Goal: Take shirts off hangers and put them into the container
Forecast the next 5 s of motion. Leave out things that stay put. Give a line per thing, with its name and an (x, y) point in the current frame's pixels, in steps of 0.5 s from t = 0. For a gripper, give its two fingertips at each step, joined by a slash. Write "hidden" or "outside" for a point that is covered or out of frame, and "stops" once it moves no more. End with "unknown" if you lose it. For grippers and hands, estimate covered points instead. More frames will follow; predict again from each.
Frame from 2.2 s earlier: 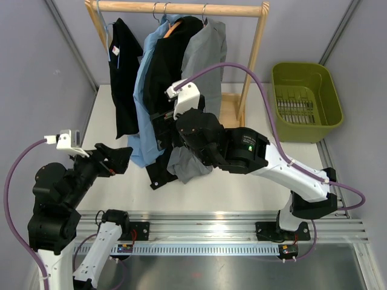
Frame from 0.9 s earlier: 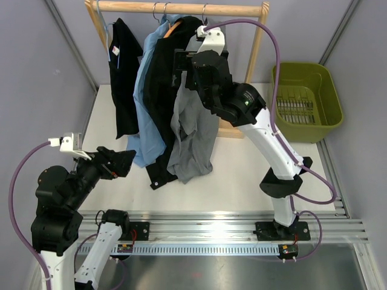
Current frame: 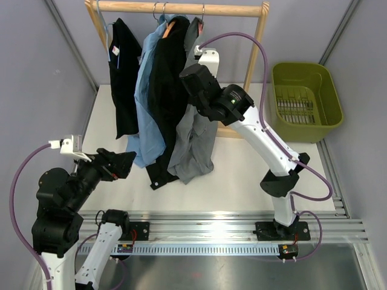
gray shirt: (194, 108) (206, 106) (222, 111) (231, 135) (231, 153) (231, 160) (232, 166) (231, 162) (228, 157) (232, 156) (247, 162)
pink hanger: (200, 41) (206, 35) (223, 39) (224, 72) (217, 106) (214, 123) (212, 138) (212, 126) (204, 114) (196, 119) (199, 131)
robot's left gripper: (116, 152)/(134, 151) (118, 150)/(137, 152) (127, 117)/(144, 126) (168, 106)/(184, 117) (196, 120)/(216, 130) (205, 115)/(226, 123) (217, 120)/(226, 122) (219, 116)/(219, 116) (201, 76)/(201, 76) (197, 105)/(197, 105) (190, 110)/(190, 110)
robot's right gripper: (197, 91)/(199, 91) (218, 74)/(221, 74) (244, 94)/(247, 93) (246, 115)/(248, 114) (244, 158)/(247, 157) (240, 171)/(242, 170) (241, 172)/(242, 171) (240, 172)/(245, 169) (249, 165)/(249, 165) (288, 154)/(288, 154) (313, 145)/(313, 145)

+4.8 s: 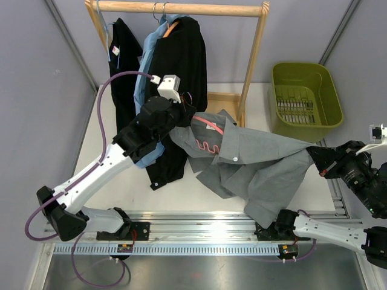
gray shirt: (245, 161) (251, 163) (226, 152) (222, 148) (217, 145) (220, 171) (222, 177) (225, 182) stops
pink hanger: (200, 130) (199, 133) (190, 107) (187, 95) (184, 85) (185, 131) (190, 140) (194, 147) (196, 146) (196, 143) (191, 145)
robot's left gripper: (194, 108)/(194, 108) (188, 110)/(188, 110) (176, 80)/(176, 80) (181, 73)/(181, 73) (173, 59)/(173, 59) (178, 106)/(178, 106) (187, 125)/(187, 125) (192, 128)/(192, 128) (192, 123)/(192, 123) (189, 117)/(189, 117) (184, 123)/(184, 123)
robot's right gripper: (309, 146)/(309, 146) (324, 144)/(324, 144) (273, 160)/(273, 160) (281, 167)/(281, 167) (261, 176)/(261, 176) (247, 162)/(267, 153) (222, 166)/(238, 156) (220, 163)/(223, 162) (221, 169)/(228, 165) (228, 172)/(239, 166) (232, 169)/(244, 163)

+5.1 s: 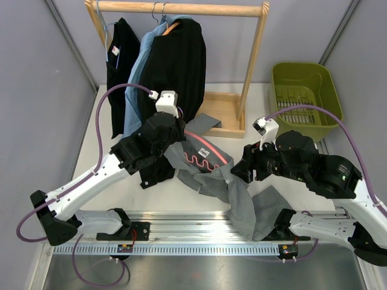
gray shirt: (223, 181) (223, 181) (223, 180) (211, 172) (209, 172) (211, 174) (213, 177) (213, 177) (213, 177) (211, 171) (211, 169)
pink hanger: (190, 146) (190, 147) (189, 145) (173, 131) (173, 129) (176, 135) (180, 141) (182, 143) (184, 145) (186, 128) (188, 118)
robot's left gripper: (184, 123)/(184, 123) (185, 123)/(185, 123) (185, 123)/(185, 123) (166, 110)/(166, 110) (159, 106)/(159, 106) (167, 118)/(167, 118) (175, 123)/(175, 123) (175, 123)/(175, 123) (176, 124)/(176, 124) (174, 111)/(174, 111) (181, 99)/(181, 99)
robot's right gripper: (232, 170)/(243, 164) (226, 173)/(228, 172) (234, 166)/(236, 165) (253, 170)/(253, 170) (252, 178)/(260, 175) (225, 167)/(236, 163) (219, 155)/(224, 154) (223, 159)/(237, 157) (232, 162)/(234, 162) (240, 164)/(241, 164) (242, 172)/(242, 172)

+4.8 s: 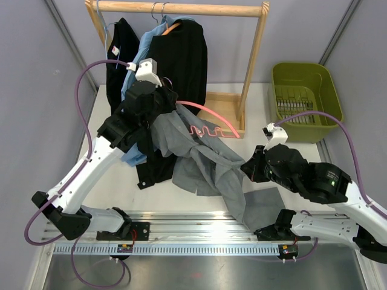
gray shirt: (210, 167) (214, 173) (217, 179) stops
pink hanger: (188, 117) (187, 122) (170, 126) (163, 139) (167, 158) (172, 159) (177, 157) (184, 153) (220, 105) (224, 60) (232, 55)
robot's left gripper: (175, 93)/(175, 93) (187, 105)/(187, 105) (158, 95)/(158, 95) (154, 134)/(154, 134) (159, 140)/(159, 140) (165, 139)/(165, 139) (158, 138)/(172, 137) (132, 125)/(152, 124) (117, 154)/(133, 155) (124, 162)/(141, 162) (125, 162)/(142, 162)
robot's right gripper: (243, 167)/(243, 167) (235, 178)/(235, 178) (226, 184)/(226, 184) (221, 169)/(242, 165) (210, 181)/(227, 169) (195, 184)/(207, 174) (200, 180)/(202, 178) (215, 177)/(217, 176) (243, 143)/(245, 142) (238, 98)/(240, 97) (246, 79)/(248, 79)

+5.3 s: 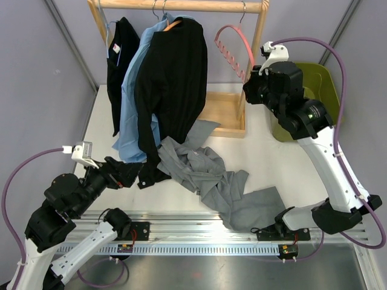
gray shirt: (218, 182) (218, 182) (218, 182) (218, 182) (218, 182) (218, 182) (218, 182) (219, 183) (227, 178) (239, 171) (272, 120)
robot's left gripper: (124, 162)/(141, 163) (125, 162)/(143, 162) (127, 162)/(144, 162) (123, 165)/(139, 166) (127, 170)/(143, 171) (127, 171)/(143, 172) (126, 174)/(142, 175) (126, 174)/(142, 175) (128, 173)/(144, 174) (130, 173)/(147, 173) (137, 170)/(153, 170)
robot's right gripper: (246, 86)/(248, 86) (235, 112)/(258, 108) (173, 143)/(194, 131) (137, 97)/(161, 90) (127, 96)/(150, 90) (143, 74)/(166, 77) (141, 99)/(166, 97) (195, 169)/(215, 165) (192, 178)/(209, 177) (241, 160)/(241, 160) (310, 112)/(310, 112)

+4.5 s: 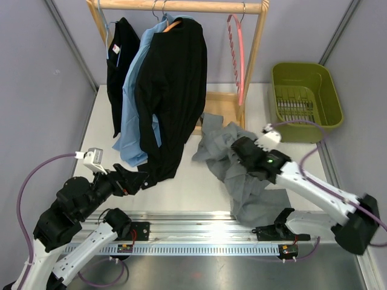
gray shirt: (239, 170) (274, 117) (308, 64) (304, 75) (299, 86) (296, 101) (297, 113) stops
robot's left gripper: (131, 173)/(147, 173) (137, 170)/(153, 170) (137, 169)/(153, 170) (140, 172)/(156, 172) (140, 175)/(156, 175) (144, 176)/(160, 175) (144, 177)/(159, 176) (141, 175)/(156, 175) (139, 174)/(154, 174) (137, 176)/(152, 177) (131, 179)/(146, 180)
robot's right gripper: (246, 156)/(246, 156) (313, 108)/(313, 108) (359, 9)/(359, 9) outside (304, 71)/(304, 71) (306, 89)/(306, 89) (287, 103)/(301, 115) (300, 59)/(318, 70) (246, 145)/(246, 145) (238, 147)/(238, 147) (236, 141)/(236, 141)

